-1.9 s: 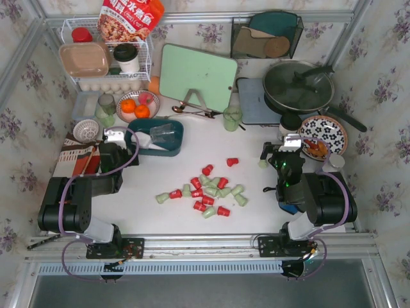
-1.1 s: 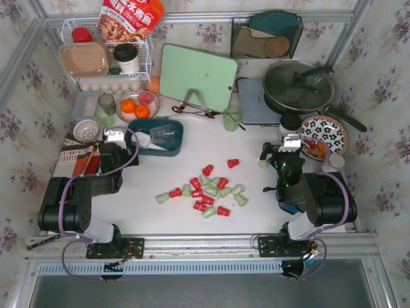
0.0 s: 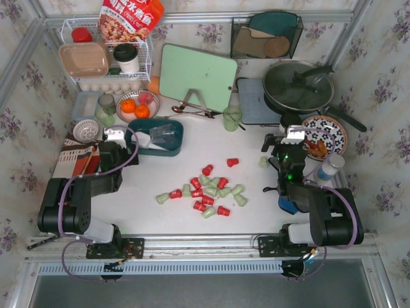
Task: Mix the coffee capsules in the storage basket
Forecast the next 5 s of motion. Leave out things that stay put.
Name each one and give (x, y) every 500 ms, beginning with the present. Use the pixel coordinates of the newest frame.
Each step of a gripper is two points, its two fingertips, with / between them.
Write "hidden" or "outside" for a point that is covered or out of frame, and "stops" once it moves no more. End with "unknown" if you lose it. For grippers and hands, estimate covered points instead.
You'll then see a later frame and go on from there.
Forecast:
clear plastic cup: (163, 133) (168, 136) (171, 137) (171, 137) hidden hidden hidden hidden hidden (179, 122) (161, 120)
robot's left gripper: (115, 153)/(135, 152) (107, 143)/(128, 139) (100, 149)/(121, 138) (104, 149)/(123, 137) (146, 134)/(168, 138) (172, 131)/(184, 138) (170, 132)/(178, 139) (170, 131)/(171, 132) (165, 127)/(165, 127) (168, 117)/(168, 117) (153, 116)/(153, 116)

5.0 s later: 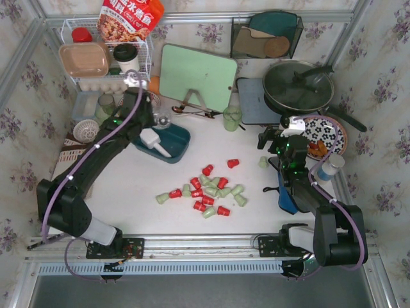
clear plastic cup: (160, 119) (108, 135) (110, 130) (116, 129) stops
robot's left gripper: (150, 117)/(150, 117) (100, 141)/(100, 141) (101, 134)/(101, 134) (106, 130)/(110, 126) (103, 123)/(115, 114) (146, 134)/(159, 128) (153, 148)/(164, 141) (155, 151)/(164, 145) (157, 150)/(159, 148) (159, 140)/(161, 139) (145, 132)/(149, 131)

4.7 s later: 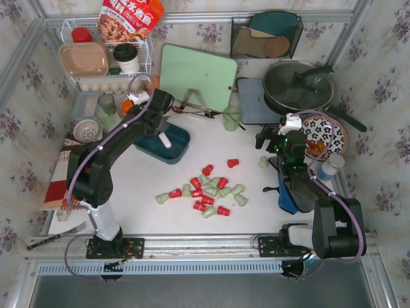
white scoop: (158, 132) (141, 152) (124, 171) (120, 171) (114, 166) (105, 167) (101, 169) (105, 173) stops
robot's left gripper: (158, 132)/(161, 130) (132, 149)/(136, 148) (125, 169)/(129, 168) (122, 170)/(126, 169) (114, 171)/(117, 169) (107, 161)/(110, 161) (102, 173)/(106, 173) (93, 169)/(108, 170) (85, 151)/(103, 150) (90, 159)/(116, 156) (95, 162)/(121, 160)
robot's right gripper: (257, 135)/(277, 136) (256, 134)/(276, 135) (237, 133)/(259, 131) (200, 143)/(221, 137) (187, 154)/(207, 143) (179, 158)/(198, 145) (179, 160)/(198, 148) (176, 159)/(195, 150) (173, 148)/(193, 147) (177, 145)/(189, 146) (185, 138)/(186, 138)

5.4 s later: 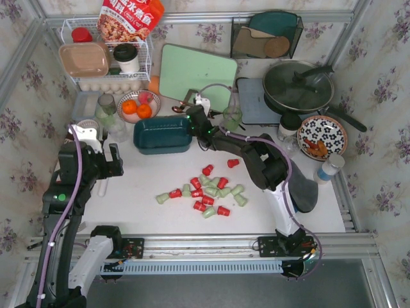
robot's left gripper: (96, 162)/(121, 160) (96, 162)/(122, 160) (96, 162)/(122, 160) (106, 162)/(130, 162) (134, 167)/(154, 174) (155, 182)/(167, 195) (157, 191)/(167, 204) (162, 198)/(165, 204) (163, 192)/(165, 197) (160, 159)/(164, 163) (142, 131)/(154, 133)
robot's right gripper: (190, 126)/(190, 126) (185, 123)/(189, 121) (179, 114)/(193, 105) (207, 123)/(226, 115) (224, 153)/(243, 148) stops

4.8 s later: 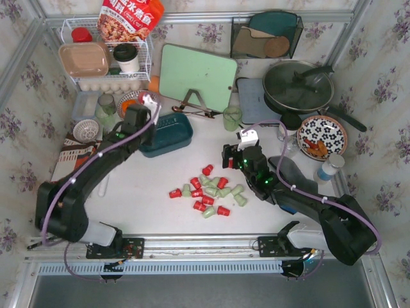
robot's left gripper: (147, 134)/(153, 136) (142, 127)/(160, 128) (132, 123)/(155, 121) (115, 158)/(139, 156) (117, 163)/(141, 162) (119, 165)/(142, 165) (119, 165)/(142, 165) (118, 165)/(140, 165) (114, 166)/(137, 166) (115, 167)/(138, 166) (125, 175)/(147, 171)
robot's right gripper: (223, 152)/(242, 148) (222, 151)/(241, 147) (222, 150)/(243, 146) (222, 151)/(244, 147) (222, 155)/(242, 151) (222, 159)/(241, 156) (225, 162)/(237, 160) (225, 158)/(235, 156) (212, 147)/(222, 146) (180, 124)/(189, 122) (173, 129)/(182, 126)

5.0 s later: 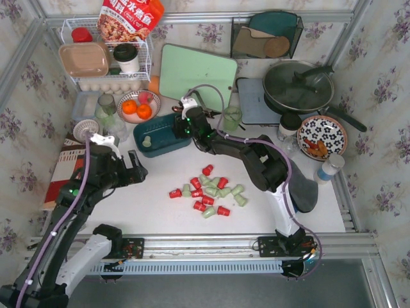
robot's left gripper: (125, 175)/(147, 171) (151, 170)/(171, 169) (164, 174)/(183, 175) (165, 192)/(181, 192) (164, 194)/(179, 192) (168, 195)/(179, 194) (171, 191)/(178, 190) (168, 187)/(178, 190) (177, 183)/(183, 185) (174, 170)/(179, 171) (156, 149)/(161, 148)
robot's right gripper: (173, 129)/(182, 126) (174, 131)/(188, 126) (204, 146)/(220, 140) (210, 150)/(225, 145) (208, 150)/(224, 145) (205, 152)/(220, 146) (204, 152)/(219, 147) (204, 152)/(219, 146) (203, 152)/(218, 147) (201, 162)/(216, 156) (199, 170)/(213, 162)

